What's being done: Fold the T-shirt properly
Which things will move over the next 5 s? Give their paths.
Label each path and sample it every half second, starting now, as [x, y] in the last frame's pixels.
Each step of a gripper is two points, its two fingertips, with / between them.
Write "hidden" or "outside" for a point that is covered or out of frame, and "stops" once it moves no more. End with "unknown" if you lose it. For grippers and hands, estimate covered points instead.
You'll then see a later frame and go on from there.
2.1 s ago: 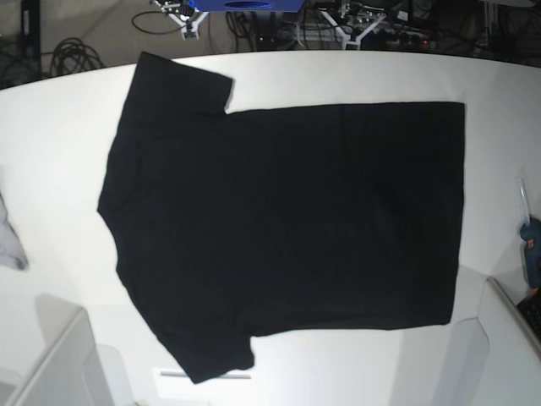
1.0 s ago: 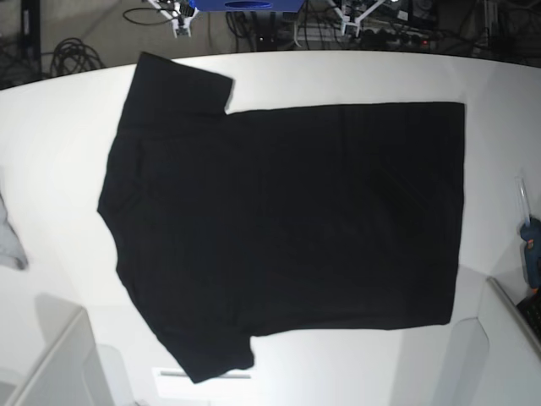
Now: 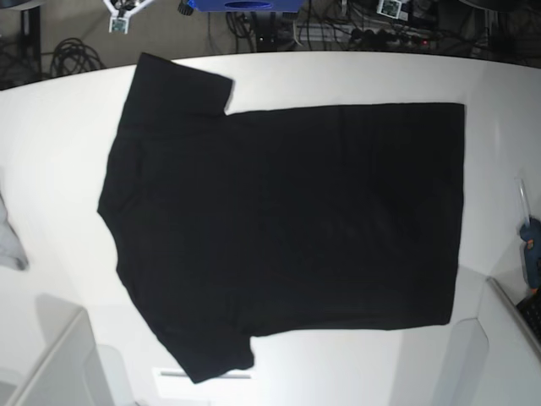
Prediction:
robot's left gripper: [378, 15]/[378, 15] [406, 57]/[406, 57] [404, 80]/[404, 80] [440, 87]/[436, 86] [464, 82]/[459, 81] [493, 91]/[478, 93] [486, 90]/[471, 91] [472, 101]/[458, 102] [468, 111]/[454, 113] [460, 122]/[448, 125] [454, 123]/[454, 123]
robot's right gripper: [131, 15]/[131, 15] [103, 75]/[103, 75] [130, 118]/[117, 113] [138, 127]/[118, 118] [130, 117]/[111, 108] [140, 115]/[122, 107] [151, 116]/[132, 109] [150, 117]/[132, 109] [150, 116]/[132, 109] [150, 116]/[132, 109] [142, 112]/[142, 112]

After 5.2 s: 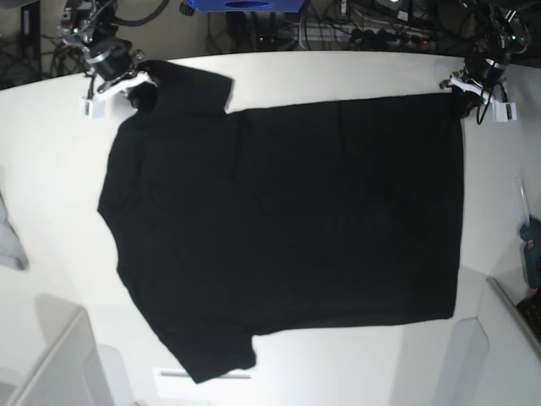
black T-shirt: [277, 215] [280, 202] [280, 191] [281, 192] [282, 196] [284, 210] [286, 222] [288, 228] [289, 228] [287, 232] [286, 235]
robot's left gripper: [454, 116]/[453, 116] [455, 101]/[454, 101] [456, 84]/[455, 84] [462, 104]/[461, 104] [478, 120]/[477, 120] [481, 137]/[481, 137] [480, 149]/[479, 150] [481, 147]/[480, 147] [479, 162]/[478, 162] [480, 181]/[479, 181] [470, 182]/[469, 182]
robot's right gripper: [142, 111]/[142, 111] [137, 95]/[136, 94] [142, 76]/[141, 75] [138, 102]/[138, 101] [139, 123]/[138, 123] [137, 163]/[136, 162] [143, 187]/[142, 187] [144, 217]/[144, 217] [171, 234]/[170, 234] [164, 241]/[164, 240] [176, 249]/[175, 249]

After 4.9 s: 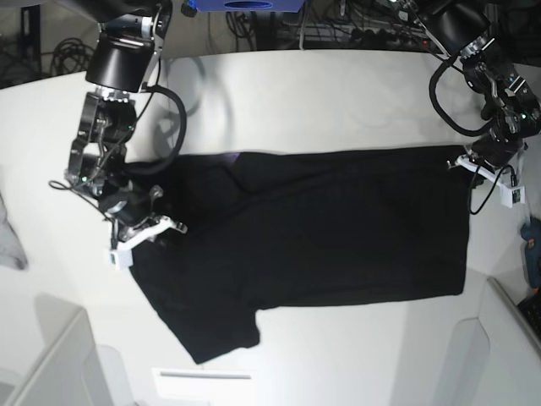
robot's left gripper: [469, 184]/[468, 184] [469, 182]/[468, 182] [471, 182]/[470, 182] [527, 177]/[496, 189] [515, 126]/[488, 138] [485, 130]/[457, 141] [465, 150]/[465, 150] [464, 152]/[463, 153] [455, 192]/[455, 192] [475, 166]/[475, 167] [481, 137]/[463, 154]
robot's right gripper: [172, 247]/[171, 247] [178, 251]/[177, 251] [184, 255]/[173, 249] [125, 235]/[111, 222] [117, 177]/[107, 161] [123, 163]/[115, 147] [123, 163]/[116, 147] [123, 167]/[116, 151] stops

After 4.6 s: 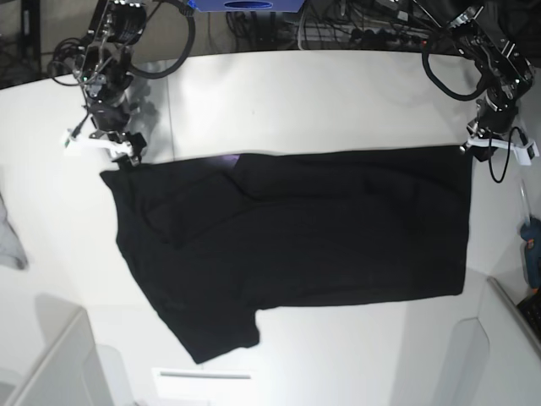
black T-shirt: [286, 235] [286, 235] [286, 235] [286, 235] [281, 233] [287, 228] [293, 222] [293, 203] [287, 174] [284, 154] [285, 150]
robot's left gripper: [479, 160]/[479, 160] [480, 140]/[463, 157] [465, 156]/[447, 173] [465, 158]/[447, 174] [446, 165]/[445, 166] [464, 178]/[463, 179] [477, 163]/[475, 164] [471, 120]/[469, 120] [478, 96]/[476, 97] [476, 84]/[474, 84] [497, 79]/[464, 87]
robot's right gripper: [123, 172]/[116, 156] [125, 169]/[116, 150] [119, 177]/[112, 157] [126, 192]/[122, 172] [112, 183]/[112, 182] [101, 210]/[101, 208] [102, 200]/[102, 198] [96, 152]/[96, 151] [94, 116]/[94, 115] [96, 106]/[96, 105] [95, 111]/[88, 90]

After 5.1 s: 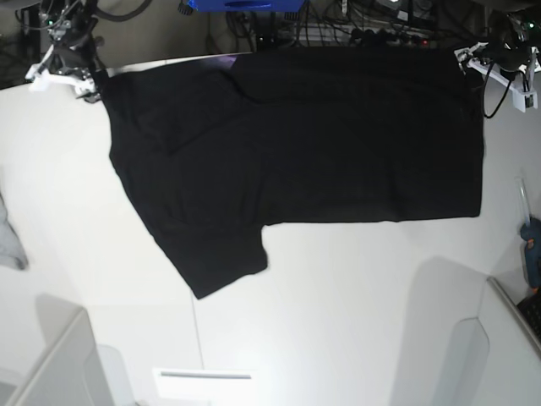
robot's left gripper: [502, 79]/[466, 87] [539, 110]/[521, 117] [521, 124]/[520, 124] [526, 127]/[526, 127] [526, 127]/[526, 127] [526, 127]/[526, 127] [526, 127]/[525, 127] [529, 133]/[524, 134] [534, 168]/[503, 175] [501, 201]/[470, 206] [483, 216]/[455, 222]
robot's right gripper: [88, 104]/[81, 83] [74, 170]/[63, 152] [117, 251]/[102, 236] [148, 271]/[130, 260] [170, 267]/[150, 261] [181, 264]/[160, 260] [173, 261]/[170, 260] [186, 263]/[185, 263] [187, 260]/[186, 260] [184, 260]/[184, 260] [183, 263]/[182, 263]

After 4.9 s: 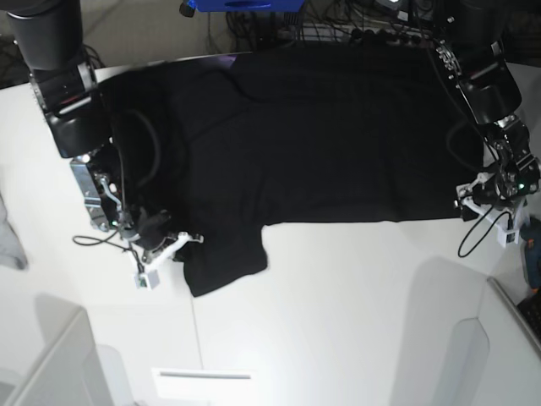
black T-shirt: [287, 148] [287, 148] [287, 148] [286, 148] [286, 148] [286, 148] [286, 142] [286, 135] [287, 125] [286, 116] [286, 112]
robot's left gripper: [488, 210]/[459, 216] [474, 217]/[464, 220] [474, 219]/[472, 219] [479, 225]/[477, 225] [483, 219]/[482, 219] [481, 207]/[479, 207] [492, 202]/[490, 202] [484, 181]/[483, 181] [485, 174]/[483, 174] [479, 163]/[478, 163] [489, 148]/[487, 148]
robot's right gripper: [183, 263]/[182, 263] [182, 263]/[182, 263] [179, 268]/[179, 268] [164, 272]/[164, 272] [165, 258]/[164, 258] [160, 252]/[159, 252] [152, 249]/[151, 249] [136, 235]/[136, 234] [126, 204]/[125, 204] [114, 187]/[114, 187] [119, 172]/[119, 172]

